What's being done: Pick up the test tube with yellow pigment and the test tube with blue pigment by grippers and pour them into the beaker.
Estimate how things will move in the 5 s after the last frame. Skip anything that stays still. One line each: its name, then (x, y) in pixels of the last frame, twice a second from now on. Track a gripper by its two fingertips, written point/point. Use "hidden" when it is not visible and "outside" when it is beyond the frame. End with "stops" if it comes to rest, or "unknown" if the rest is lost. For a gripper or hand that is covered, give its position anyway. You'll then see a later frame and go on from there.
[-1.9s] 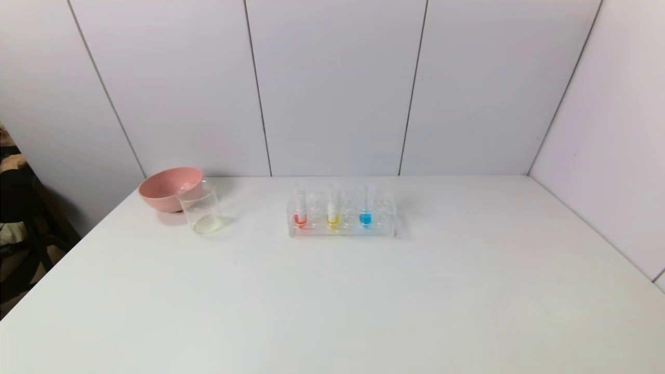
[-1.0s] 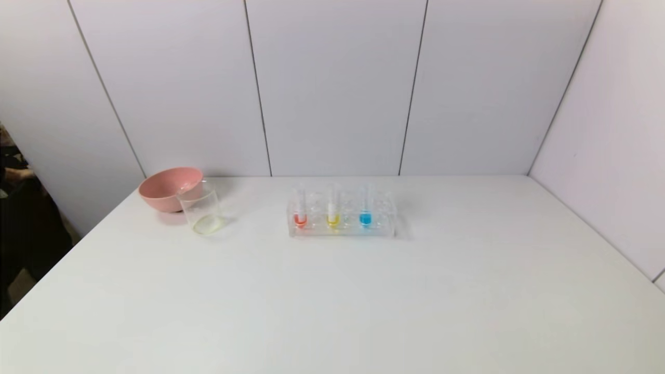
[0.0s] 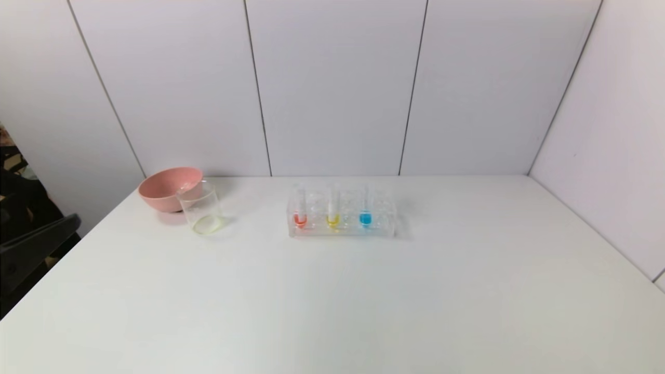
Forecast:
robot's left gripper: (7, 224)/(72, 226) (157, 193)/(212, 198) (249, 194)/(303, 199) (286, 205)/(337, 209) (303, 208)/(350, 213) (304, 201)/(348, 204) (308, 196)/(350, 199) (306, 196)/(347, 198) (306, 194)/(347, 196) stops

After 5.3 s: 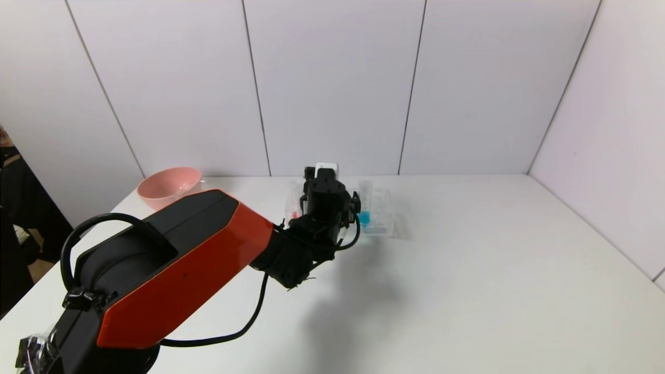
test tube with yellow pigment: hidden hidden hidden hidden hidden hidden hidden hidden hidden (241, 116) (176, 123)
robot's left gripper: (308, 191)/(346, 192) (309, 194)/(345, 195) (316, 197)/(336, 198) (322, 199)/(333, 199) (322, 198)/(333, 199) (324, 193)/(335, 193) (326, 179)/(338, 179) (328, 156)/(341, 156) (314, 118)/(329, 119) (240, 100)/(256, 100) (170, 108)/(186, 107)

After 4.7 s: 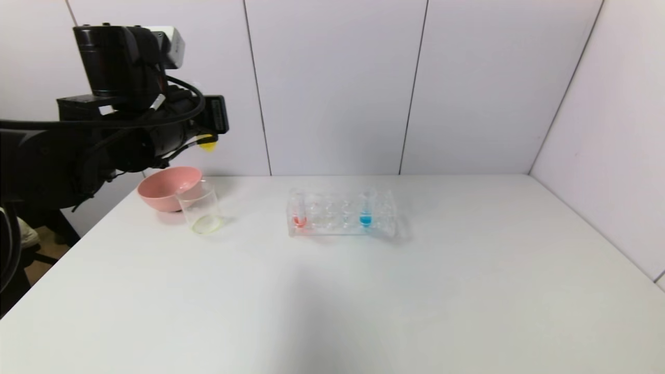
test tube with yellow pigment: (202, 117) (153, 128) (121, 133) (113, 141) (121, 150) (125, 157) (125, 161) (121, 158) stops
robot's left gripper: (204, 105)/(220, 104) (151, 117)/(167, 116) (119, 125)/(134, 123) (115, 133)/(130, 130) (123, 141)/(138, 139) (126, 144)/(141, 144) (135, 149)/(149, 151) (135, 153)/(147, 158) (137, 150)/(144, 160) (142, 156)/(146, 166) (144, 160)/(147, 171)

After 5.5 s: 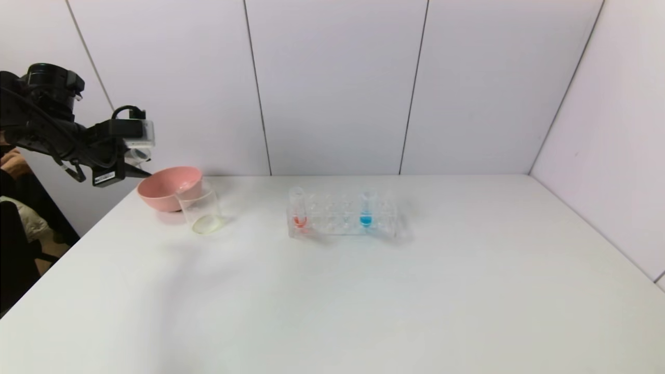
test tube with yellow pigment: (123, 160) (131, 163) (139, 166) (140, 166) (140, 167) (139, 169) (140, 171) (141, 172) (145, 174) stops
robot's left gripper: (146, 161)/(148, 173) (155, 163)/(155, 175) (161, 167)/(160, 179) (161, 167)/(161, 179) (161, 167)/(160, 179) (156, 172)/(156, 184) stops

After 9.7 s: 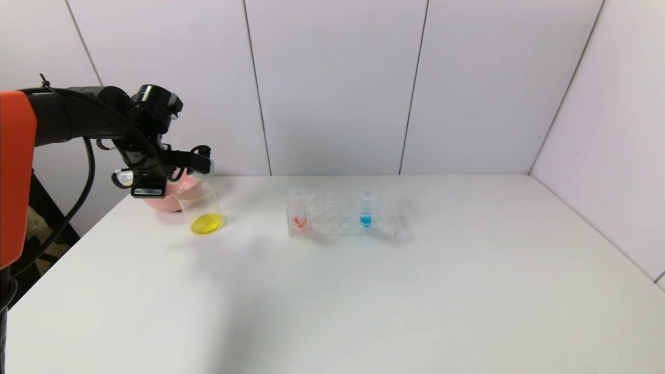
test tube with yellow pigment: (159, 179) (159, 179) (158, 178) (155, 169) (144, 147) (132, 120) (142, 133) (153, 149) (158, 167) (168, 179) (179, 187)
robot's left gripper: (162, 179)/(161, 190) (161, 178)/(160, 190) (160, 178)/(159, 190) (162, 173)/(161, 185) (160, 149)/(167, 158) (150, 114)/(158, 118) (156, 118)/(165, 120) (167, 140)/(174, 140) (168, 158)/(176, 158) (165, 159)/(181, 159) (155, 151)/(185, 151)

